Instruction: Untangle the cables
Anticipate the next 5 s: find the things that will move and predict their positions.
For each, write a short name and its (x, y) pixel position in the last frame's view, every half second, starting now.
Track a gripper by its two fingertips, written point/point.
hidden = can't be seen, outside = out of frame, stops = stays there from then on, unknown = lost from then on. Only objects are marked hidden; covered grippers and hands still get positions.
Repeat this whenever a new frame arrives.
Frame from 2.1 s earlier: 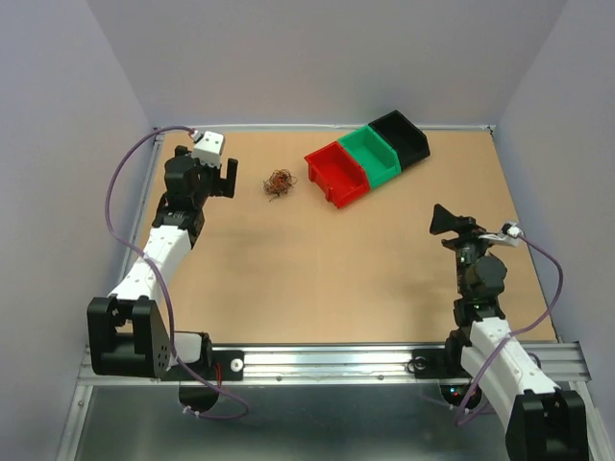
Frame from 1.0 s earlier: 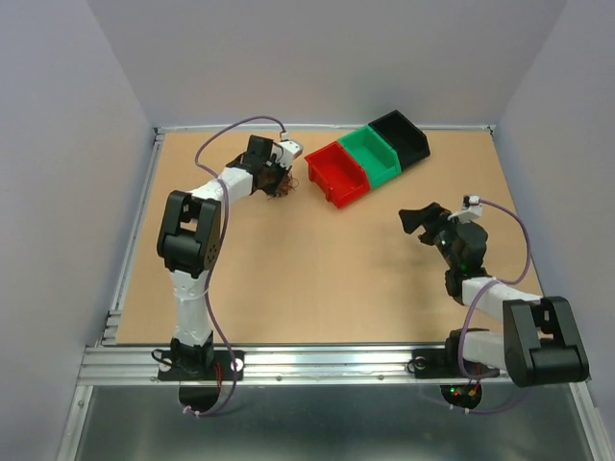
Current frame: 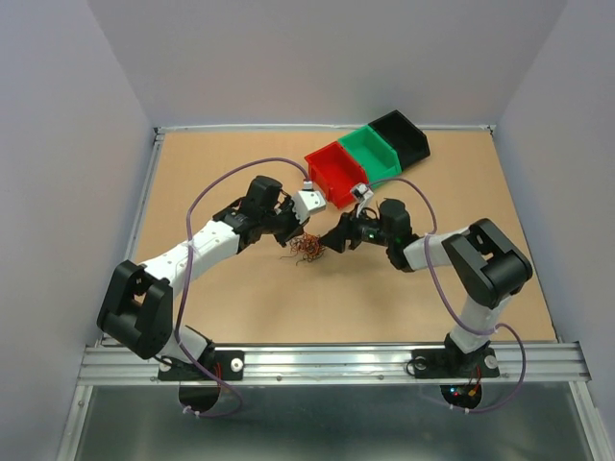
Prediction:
tangled bundle of thin cables: (307, 247) (306, 246) (301, 232) (298, 224) (302, 227) (317, 239) (322, 237) (338, 228) (353, 223) stops
thin orange cable: (307, 245) (305, 243) (302, 223) (290, 194) (272, 169) (256, 162) (224, 169) (212, 163) (239, 172) (267, 196) (295, 216)
thin dark brown cable: (307, 247) (306, 246) (301, 232) (298, 224) (302, 227) (317, 239) (322, 237) (338, 228) (353, 223) stops
robot's left gripper: (304, 232)/(304, 232) (307, 234)/(307, 234) (309, 197)/(309, 197) (291, 143)/(291, 143) (235, 107)/(235, 107) (202, 80)/(202, 80) (95, 75)/(95, 75) (106, 76)/(106, 76) (77, 87)/(77, 87) (233, 139)/(233, 139) (267, 177)/(276, 187)
robot's right gripper: (317, 241)/(326, 234) (299, 242)/(309, 231) (298, 238)/(306, 231) (303, 228)/(304, 227) (305, 221)/(308, 218) (321, 240)/(322, 239) (334, 244)/(341, 240) (351, 237)/(351, 237) (371, 233)/(371, 233) (362, 232)/(362, 232) (365, 233)/(365, 233)

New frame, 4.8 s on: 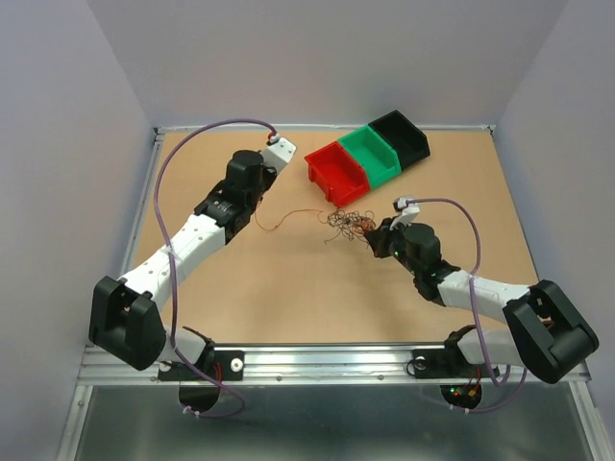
tangled bundle of thin cables: (352, 225) (347, 219) (342, 214) (339, 209) (339, 206) (350, 200) (406, 204) (398, 227) (394, 232) (394, 232) hidden
thin orange cable: (289, 215) (303, 217) (308, 217) (303, 210) (303, 208) (293, 206) (257, 199) (254, 195) (253, 206) (251, 210) (249, 212)
thin dark brown cable: (352, 225) (347, 219) (342, 214) (339, 209) (339, 206) (350, 200) (406, 204) (398, 227) hidden (394, 232) hidden
robot's left gripper: (256, 171)/(256, 171) (277, 185)/(294, 212) (298, 202)/(305, 232) (308, 197)/(313, 218) (316, 211)/(316, 211) (285, 185)/(285, 185) (225, 162)/(225, 162) (243, 166)/(243, 166) (240, 181)/(240, 181) (239, 202)/(239, 202) (240, 203)/(240, 203)
robot's right gripper: (365, 232)/(365, 232) (360, 231)/(360, 231) (354, 221)/(354, 221) (354, 218)/(354, 218) (351, 218)/(351, 218) (366, 209)/(366, 209) (420, 220)/(421, 220) (386, 215)/(414, 222) (322, 219)/(343, 210) (275, 199)/(292, 192) (262, 205)/(279, 197)

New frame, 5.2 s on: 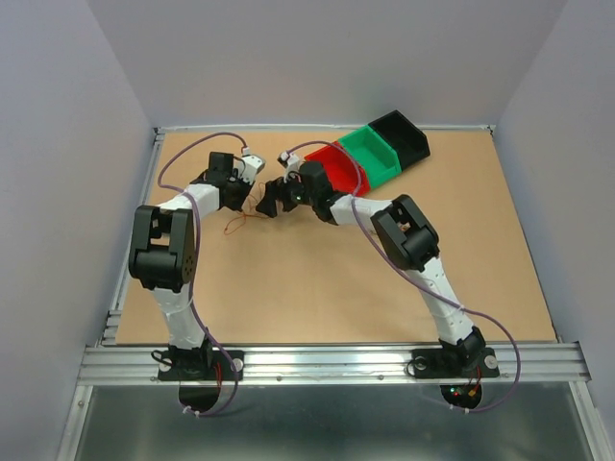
thin orange cable: (248, 212) (248, 216) (253, 223) (266, 228) (285, 226) (298, 225) (300, 227) (301, 231) stops
robot's left gripper: (242, 203)/(242, 203) (246, 207)/(246, 207) (244, 206)/(248, 209) (236, 194)/(250, 203) (264, 214)/(277, 233) (267, 217)/(278, 243) (275, 227)/(282, 244) (277, 237)/(277, 237) (281, 237)/(281, 237) (283, 241)/(283, 241) (284, 242)/(284, 242)
robot's right gripper: (255, 210)/(272, 199) (250, 215)/(266, 203) (267, 210)/(267, 210) (285, 217)/(285, 217) (302, 217)/(302, 217) (311, 217)/(311, 217) (308, 216)/(308, 216) (307, 230)/(307, 230) (293, 236)/(303, 228) (286, 233)/(301, 223) (286, 230)/(301, 221)

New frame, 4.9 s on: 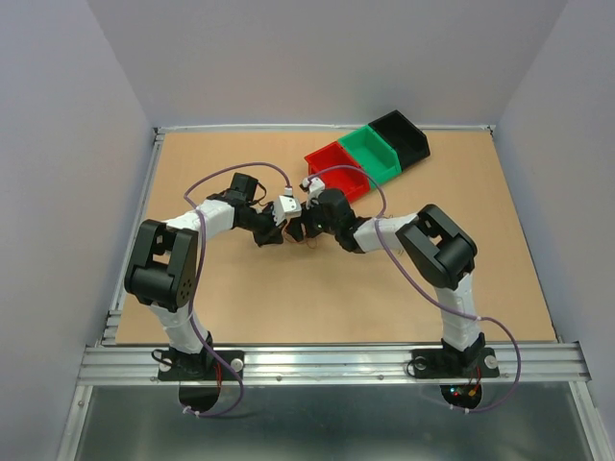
thin orange cable: (302, 234) (301, 235) (298, 234) (306, 222) (322, 195) (339, 176) (337, 169) (332, 176) stops
robot's left gripper: (284, 242)/(284, 242) (284, 243)/(284, 243) (279, 236)/(279, 236) (266, 221)/(273, 239) (250, 201)/(262, 222) (241, 194)/(257, 214) (232, 185)/(252, 204) (233, 187)/(253, 206) (217, 180)/(245, 200) (209, 170)/(240, 189) (204, 131)/(239, 151)
robot's right gripper: (286, 230)/(301, 222) (286, 231)/(302, 222) (300, 226)/(302, 226) (312, 224)/(312, 224) (341, 166)/(341, 166) (362, 136)/(362, 136) (339, 168)/(339, 168) (329, 178)/(329, 178) (328, 170)/(337, 169) (335, 171)/(356, 166) (370, 185)/(388, 187)

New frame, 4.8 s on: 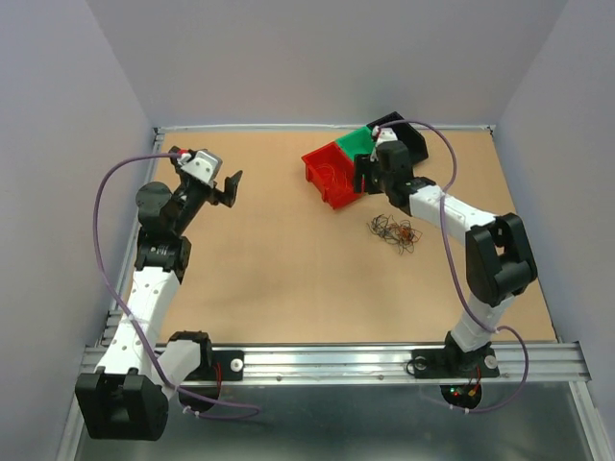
tangled bundle of thin cables: (394, 232) (394, 232) (377, 240) (347, 256) (336, 261) (335, 261) (335, 262) (336, 262) (346, 257) (357, 251) (336, 257)
thin dark brown cable: (394, 232) (394, 232) (377, 240) (347, 256) (336, 261) (335, 261) (335, 262) (336, 262) (346, 257) (357, 251) (336, 257)
robot's left gripper: (208, 151)/(241, 170) (213, 140)/(247, 160) (252, 176)/(279, 198) (274, 191)/(296, 216) (294, 204)/(309, 232) (310, 219)/(318, 249) (320, 228)/(325, 257) (336, 238)/(338, 261) (343, 247)/(343, 247) (314, 225)/(314, 225) (311, 212)/(316, 236)
robot's right gripper: (354, 180)/(375, 179) (377, 190)/(398, 194) (377, 217)/(397, 221) (323, 246)/(336, 240) (327, 247)/(341, 240) (334, 253)/(336, 252) (331, 249)/(331, 249) (335, 247)/(335, 247) (351, 245)/(351, 245) (377, 226)/(377, 226) (331, 238)/(331, 238)

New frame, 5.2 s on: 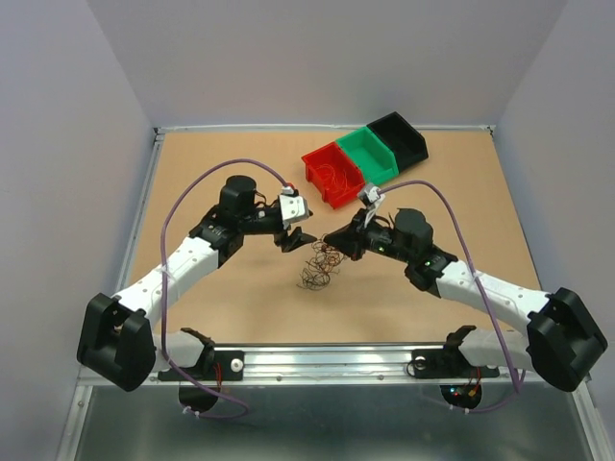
tangled bundle of thin cables: (321, 263) (315, 266) (314, 264) (314, 264) (312, 254) (305, 256) (310, 239) (312, 245) (310, 251) (307, 253) (326, 243)
thin dark brown cable: (321, 263) (315, 266) (314, 264) (314, 264) (312, 252) (305, 254) (310, 237) (312, 240) (307, 241) (283, 177) (178, 96)
robot's left gripper: (313, 215)/(318, 239) (316, 222)/(318, 244) (318, 237)/(318, 247) (318, 246)/(318, 246) (315, 241)/(315, 241) (306, 246)/(306, 246) (311, 227)/(311, 227) (313, 230)/(313, 230) (312, 216)/(312, 216) (265, 120)/(265, 120) (170, 74)/(170, 74)
robot's right gripper: (322, 239)/(322, 239) (314, 239)/(314, 239) (312, 241)/(312, 241) (311, 239)/(311, 239) (310, 239)/(321, 223) (302, 245)/(310, 225) (312, 258)/(322, 232) (304, 246)/(315, 221) (292, 242)/(296, 233) (306, 256)/(307, 255) (329, 244)/(329, 244)

